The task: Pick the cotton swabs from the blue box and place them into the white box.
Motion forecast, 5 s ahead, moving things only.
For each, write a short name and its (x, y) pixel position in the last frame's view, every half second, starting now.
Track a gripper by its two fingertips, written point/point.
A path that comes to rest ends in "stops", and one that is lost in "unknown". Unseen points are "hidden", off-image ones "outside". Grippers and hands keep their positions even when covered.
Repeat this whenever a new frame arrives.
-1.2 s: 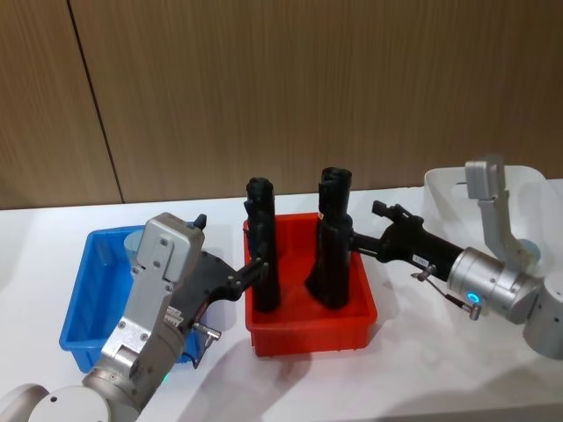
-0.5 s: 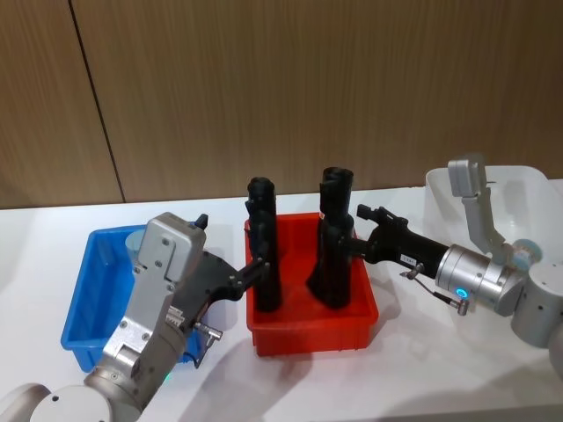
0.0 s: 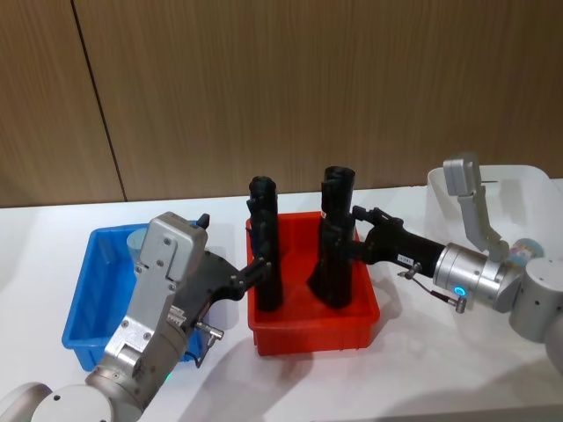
black garbage bag roll: (332, 263) (331, 263) (330, 262) (323, 240) (341, 193) (376, 148) (432, 136) (471, 156) (471, 190) (472, 224) (472, 251)
robot's right gripper: (323, 234)/(351, 209) (321, 230)/(347, 207) (321, 223)/(335, 210) (319, 202)/(330, 192) (330, 152)/(341, 143) (376, 102)/(389, 92) (428, 88)/(442, 79) (473, 106)/(488, 100) (506, 121)/(524, 117) (516, 132)/(555, 127) (519, 134)/outside

